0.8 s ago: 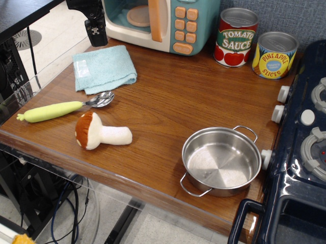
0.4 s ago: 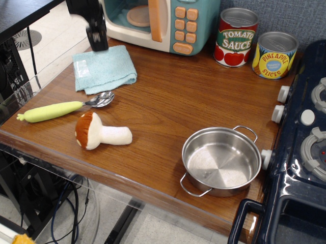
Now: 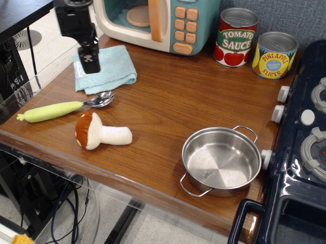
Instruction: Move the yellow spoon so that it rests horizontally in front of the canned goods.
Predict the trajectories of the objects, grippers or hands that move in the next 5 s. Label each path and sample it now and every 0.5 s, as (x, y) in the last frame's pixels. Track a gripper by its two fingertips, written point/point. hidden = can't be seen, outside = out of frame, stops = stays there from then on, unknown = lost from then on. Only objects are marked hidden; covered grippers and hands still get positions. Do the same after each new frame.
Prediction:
spoon with yellow handle: (65, 108) (65, 108) (65, 108) (65, 108) (67, 108) (76, 104) (118, 87) (160, 70) (198, 67) (213, 78) (215, 82)
black robot gripper: (92, 72)/(96, 57) (75, 93)/(81, 76) (59, 113)/(66, 96) (54, 121)/(61, 104) (56, 116)/(60, 108) (64, 113)/(68, 105) (105, 95)/(108, 87) (146, 78)/(148, 70) (183, 74)/(185, 66) (199, 84)/(201, 76) (199, 84)/(203, 75)

